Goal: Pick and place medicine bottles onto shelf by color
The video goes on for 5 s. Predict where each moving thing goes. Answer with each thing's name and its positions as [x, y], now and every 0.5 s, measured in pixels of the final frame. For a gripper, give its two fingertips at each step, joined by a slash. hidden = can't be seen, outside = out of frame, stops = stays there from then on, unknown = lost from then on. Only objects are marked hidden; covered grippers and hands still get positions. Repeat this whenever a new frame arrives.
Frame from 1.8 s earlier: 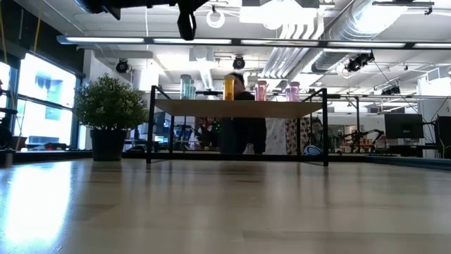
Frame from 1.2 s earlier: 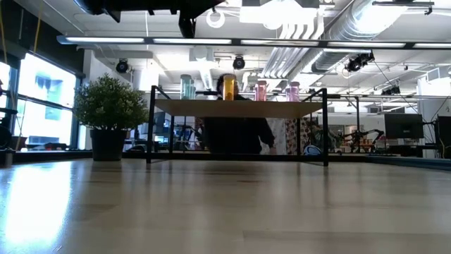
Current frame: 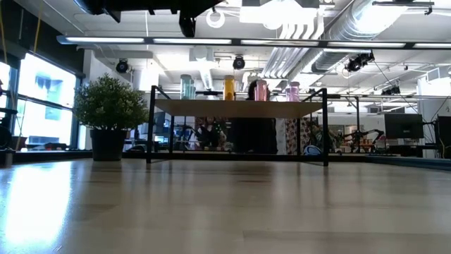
pink medicine bottle: hidden [225, 1] hidden hidden [305, 18] [295, 36] [282, 56] [274, 69] [265, 83] [262, 89] [262, 88]
robot's left gripper: outside outside [219, 0]/outside outside outside outside outside outside stops
robot's right gripper: outside outside outside outside [300, 7]/[304, 9] [286, 22]/[289, 26] [267, 55]/[270, 57] [256, 75]/[261, 77] [255, 81]/[259, 83] [255, 82]/[261, 85] [255, 78]/[263, 82]

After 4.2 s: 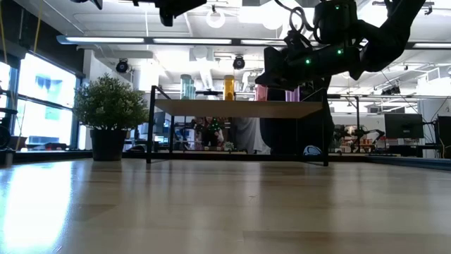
robot's left gripper: outside outside outside outside [206, 0]/outside outside outside [206, 6]/outside outside outside outside
robot's right gripper: [256, 82]/[260, 84] [255, 80]/[262, 83] [254, 72]/[263, 77] [262, 47]/[270, 53] [280, 9]/[286, 18] outside outside/[338, 6] outside/[441, 20] outside outside outside

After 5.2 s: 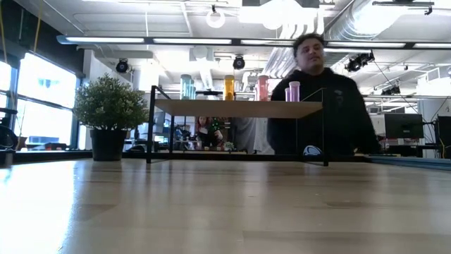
purple medicine bottle: hidden hidden hidden hidden [392, 46] [313, 36] [298, 40] [302, 55] [303, 78] [303, 87] [302, 89]
robot's right gripper: outside outside outside outside [425, 40]/[429, 53] [306, 33]/[312, 44] [294, 31]/[299, 37] [302, 49]/[305, 53] [302, 75]/[303, 77] [301, 86]/[301, 87] [301, 87]/[301, 87]

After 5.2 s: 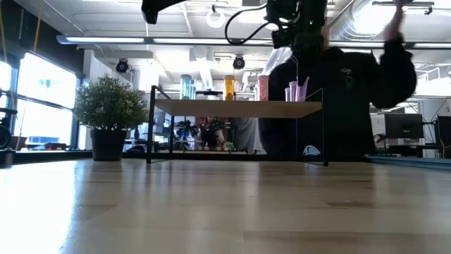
robot's left gripper: outside outside outside outside outside outside outside [129, 10]/outside [123, 46]/[108, 25] [126, 65]/[117, 47] [127, 58]/[117, 39]
robot's right gripper: [300, 87]/[300, 87] [299, 87]/[299, 88] [299, 86]/[300, 87] [297, 81]/[299, 83] [290, 64]/[293, 67] [283, 23]/[288, 32] outside outside outside outside [362, 15]/[360, 33]

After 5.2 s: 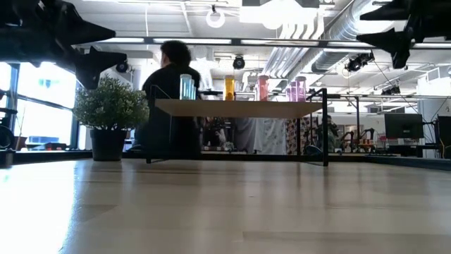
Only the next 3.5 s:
robot's right gripper: [358, 20]/[355, 38] [350, 52]/[345, 70] [351, 57]/[345, 74] stops

